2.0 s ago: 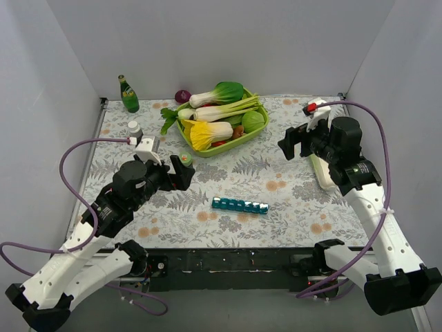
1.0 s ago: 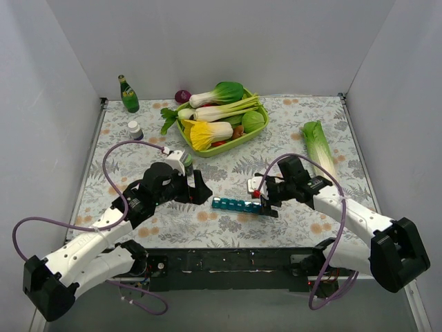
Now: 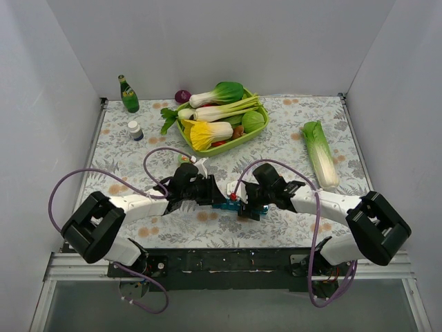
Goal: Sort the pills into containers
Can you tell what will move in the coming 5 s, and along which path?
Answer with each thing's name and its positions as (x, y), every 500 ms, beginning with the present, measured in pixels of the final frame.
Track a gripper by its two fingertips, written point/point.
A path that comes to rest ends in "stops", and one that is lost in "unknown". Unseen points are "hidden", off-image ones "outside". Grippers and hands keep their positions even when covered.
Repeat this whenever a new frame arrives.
robot's left gripper: (223, 201)/(227, 200) (225, 202)/(228, 201) (225, 202)/(228, 201) (226, 201)/(227, 201) (227, 201)/(228, 200) (227, 205)/(228, 204) (225, 210)/(227, 210) (224, 212)/(226, 212) (224, 204)/(228, 204) (229, 203)/(231, 203) (233, 199)/(235, 199)
robot's right gripper: (240, 216)/(240, 197) (239, 217)/(239, 202) (237, 213)/(238, 202) (237, 213)/(238, 203) (238, 213)/(239, 204) (238, 212)/(240, 203) (240, 211)/(242, 198) (240, 206)/(243, 194) (245, 204)/(247, 188) (248, 198)/(248, 195) (247, 200)/(247, 200)

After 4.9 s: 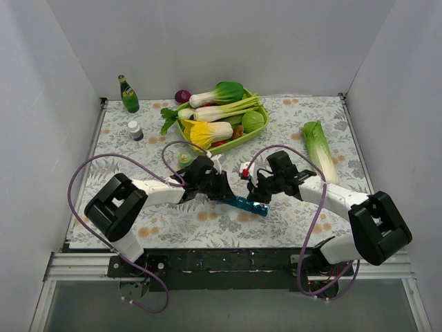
robot's left gripper: (234, 198)/(236, 198) (234, 198)/(236, 198) (234, 195)/(237, 195) (227, 198)/(232, 197) (232, 208)/(234, 208) (238, 209)/(240, 209) (240, 206)/(242, 205) (243, 196)/(246, 195) (243, 195)/(246, 194) (236, 196)/(239, 195) (232, 202)/(235, 201)
robot's right gripper: (247, 199)/(247, 199) (245, 199)/(245, 199) (248, 203)/(250, 189) (257, 217)/(259, 196) (255, 215)/(258, 199) (255, 212)/(257, 202) (255, 212)/(257, 201) (255, 212)/(256, 202) (255, 214)/(256, 202) (254, 214)/(256, 196) (245, 200)/(245, 199)

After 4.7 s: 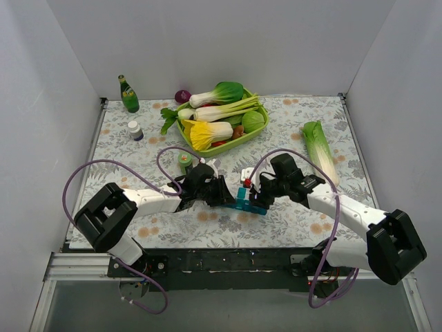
green pill bottle: (186, 166) (186, 166) (186, 166) (186, 166) (186, 166) (187, 166) (195, 171) (233, 192) (238, 188) (240, 180) (242, 184)
green bottle cap: (185, 158) (185, 158) (185, 158) hidden hidden hidden hidden (226, 182) (231, 180) (231, 174) (233, 181)
robot's left gripper: (232, 202)/(235, 201) (232, 202)/(235, 201) (233, 202)/(236, 201) (220, 183)/(238, 183) (167, 153)/(190, 150) (176, 160)/(194, 161) (183, 163)/(194, 164) (224, 185)/(232, 188) (230, 180)/(238, 181) (230, 177)/(237, 175) (221, 173)/(234, 179)
robot's right gripper: (249, 204)/(250, 192) (245, 205)/(245, 205) (244, 204)/(244, 203) (248, 195)/(251, 173) (254, 195)/(258, 174) (255, 197)/(259, 176) (255, 202)/(257, 180) (239, 193)/(241, 170) (235, 200)/(237, 181) (233, 190)/(235, 179) (238, 198)/(237, 185)

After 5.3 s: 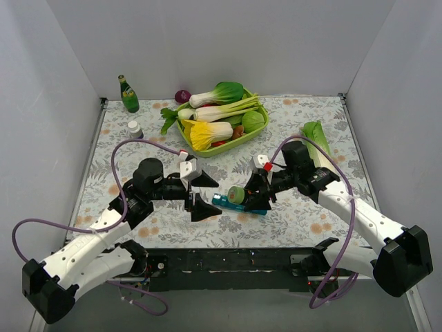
green bottle cap: (236, 195) (236, 198) (237, 193) (238, 188) (239, 185) (239, 195) (239, 195) (239, 193) (240, 190) (240, 192) (241, 197)
robot's left gripper: (219, 185)/(222, 211) (236, 187)/(237, 213) (235, 189)/(240, 197) (233, 188)/(241, 181) (220, 190)/(232, 203) (232, 181)/(236, 209) (238, 186)/(240, 205) (237, 191)/(242, 199) (236, 195)/(247, 185) (225, 195)/(237, 203) (231, 182)/(235, 209)
robot's right gripper: (243, 208)/(239, 194) (243, 211)/(239, 197) (242, 207)/(240, 193) (242, 199)/(243, 186) (244, 201)/(244, 187) (245, 208)/(243, 194) (245, 209)/(243, 194) (246, 207)/(244, 193) (246, 202)/(246, 188) (247, 204)/(246, 190) (248, 210)/(245, 196)

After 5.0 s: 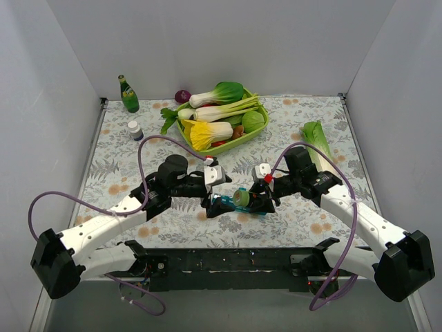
green pill bottle: (251, 199) (252, 199) (252, 195) (252, 193) (253, 190) (253, 192) (253, 196) (253, 196) (253, 197) (253, 195) (257, 196)
green bottle cap: (241, 198) (242, 197) (242, 193) (242, 191) (243, 187) (243, 190) (243, 195) (243, 195) (242, 195) (230, 192) (187, 203)
robot's left gripper: (232, 181)/(235, 209) (242, 194)/(242, 205) (239, 192)/(246, 193) (238, 193)/(245, 186) (237, 196)/(248, 183) (222, 193)/(231, 209) (232, 183)/(236, 212) (244, 186)/(246, 206) (241, 189)/(247, 199) (229, 192)/(235, 186) (182, 205)/(191, 198)
robot's right gripper: (248, 210)/(245, 196) (248, 211)/(245, 197) (248, 204)/(247, 190) (248, 201)/(248, 187) (249, 199)/(249, 185) (250, 203)/(250, 189) (250, 207)/(249, 193) (250, 207)/(248, 193) (250, 207)/(248, 193) (251, 205)/(251, 191) (255, 205)/(256, 192)

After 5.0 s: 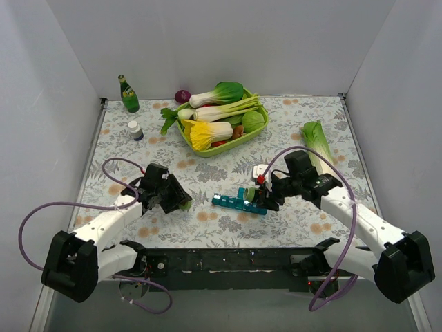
green pill bottle: (257, 196) (256, 200) (258, 177) (273, 119) (308, 107) (299, 127) (267, 175) (259, 196) (258, 201) (256, 199) (255, 197)
robot's left gripper: (181, 205)/(190, 198) (170, 206)/(189, 193) (176, 177)/(195, 177) (172, 173)/(189, 176) (176, 175)/(193, 178) (180, 177)/(196, 182) (180, 176)/(196, 185) (180, 173)/(197, 185) (171, 167)/(191, 176) stops
robot's right gripper: (256, 206)/(256, 192) (257, 212)/(257, 199) (251, 213)/(251, 199) (271, 116)/(281, 103) (293, 109)/(305, 94) (287, 116)/(300, 101) (257, 185)/(260, 169) (258, 211)/(257, 198) (259, 212)/(259, 200) (257, 210)/(257, 198) (257, 210)/(257, 197)

